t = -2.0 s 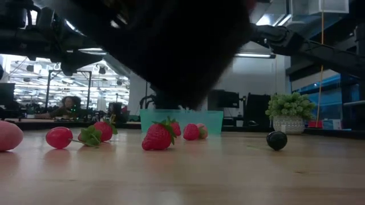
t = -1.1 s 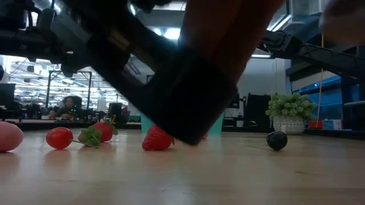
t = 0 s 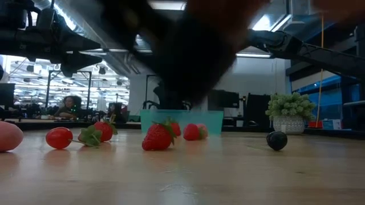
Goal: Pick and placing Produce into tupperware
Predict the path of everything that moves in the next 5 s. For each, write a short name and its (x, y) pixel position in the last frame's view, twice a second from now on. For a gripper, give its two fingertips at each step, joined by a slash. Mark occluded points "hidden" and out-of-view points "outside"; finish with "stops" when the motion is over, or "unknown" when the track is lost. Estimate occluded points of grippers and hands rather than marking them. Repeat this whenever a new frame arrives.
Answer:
robot's left gripper: (102, 60)/(100, 48) (102, 60)/(100, 48) (102, 60)/(100, 48) (102, 60)/(100, 48) (102, 60)/(100, 48) (102, 60)/(100, 48) (105, 43)/(101, 26) (113, 61)/(102, 48) (94, 106)/(88, 107) (97, 127)/(90, 126) (99, 138)/(91, 139)
robot's right gripper: (156, 116)/(160, 118) (179, 79)/(183, 83) (220, 38)/(221, 44) (267, 43)/(266, 52) (281, 76)/(279, 87) (278, 76)/(273, 89) (274, 68)/(264, 84) stops

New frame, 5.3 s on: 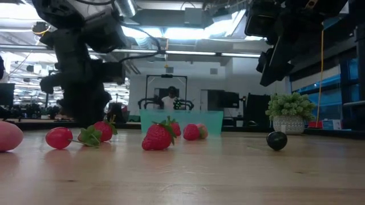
robot's left gripper: (101, 134)/(93, 134) (98, 133)/(96, 133) (96, 134)/(91, 134) (91, 137)/(85, 137) (90, 137)/(88, 137) (111, 85)/(109, 84) outside outside (159, 48)/(159, 47) (162, 86)/(163, 86) (168, 109)/(169, 109)

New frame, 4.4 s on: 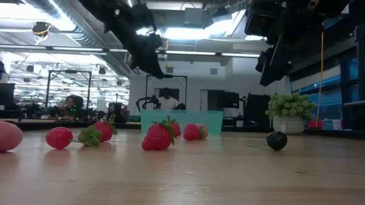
robot's left gripper: (162, 79)/(163, 79) (166, 108)/(167, 108) (167, 120)/(168, 120) (163, 126)/(164, 126) (163, 126)/(164, 126) (160, 127)/(163, 127) (159, 126)/(164, 127) (161, 113)/(166, 113) (153, 114)/(157, 115) (156, 89)/(159, 88) (128, 57)/(128, 53)

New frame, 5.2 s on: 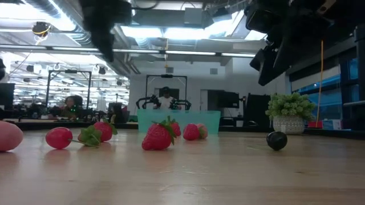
black cherry: (277, 141) (277, 141) (277, 141) (277, 141) (275, 141) (235, 101) (199, 60) (183, 31) (173, 14) stops
robot's left gripper: (111, 62)/(110, 57) (110, 60)/(109, 55) (109, 60)/(108, 54) (109, 60)/(108, 55) (111, 61)/(110, 56) (111, 61)/(111, 56) (111, 61)/(111, 57) (137, 42)/(135, 41) (155, 30)/(151, 31) (160, 24)/(157, 24) (159, 24)/(158, 24)
robot's right gripper: (279, 71)/(263, 85) (286, 127)/(269, 131) (286, 148)/(269, 147) (280, 147)/(264, 147) (276, 147)/(266, 147) (245, 123)/(238, 124) (180, 54)/(181, 58) (165, 17)/(163, 24) (164, 7)/(161, 16) stops

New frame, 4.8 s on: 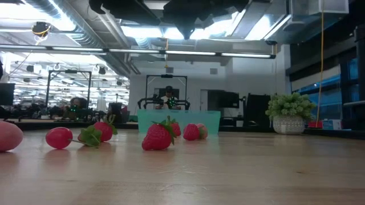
black cherry: (174, 15) (171, 19) (168, 22) (165, 26) (164, 53) (165, 80) hidden hidden hidden hidden hidden
robot's left gripper: (159, 23)/(157, 24) (158, 24)/(158, 24) (156, 27)/(156, 27) (152, 34)/(152, 34) (152, 57)/(152, 57) (154, 80)/(154, 80) (158, 104)/(158, 104) (155, 114)/(155, 114) (155, 115)/(155, 115) (151, 119)/(151, 119) (150, 120)/(151, 120)
robot's right gripper: (166, 10)/(163, 18) (166, 9)/(163, 18) (165, 6)/(161, 18) (170, 0)/(168, 17) outside/(226, 11) (251, 11)/(249, 25) (256, 4)/(252, 19) outside/(254, 15) stops

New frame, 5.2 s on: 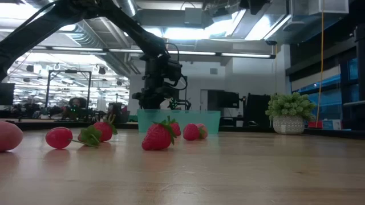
leafy strawberry: (90, 137) (90, 137) (90, 137) (90, 137) (90, 137) (90, 137) (89, 137) (87, 137) (80, 137) stops
robot's left gripper: (150, 120)/(152, 120) (160, 98)/(164, 97) (144, 56)/(145, 54) (86, 54)/(86, 51) (106, 61)/(102, 55) (95, 128)/(88, 127) (106, 127)/(89, 128) (106, 138)/(91, 141) (98, 140)/(83, 142) (98, 124)/(90, 125) (101, 129)/(95, 129)
robot's right gripper: outside/(254, 14) outside/(255, 14) outside/(245, 12) outside/(244, 11) outside/(241, 10) outside/(240, 10) stops

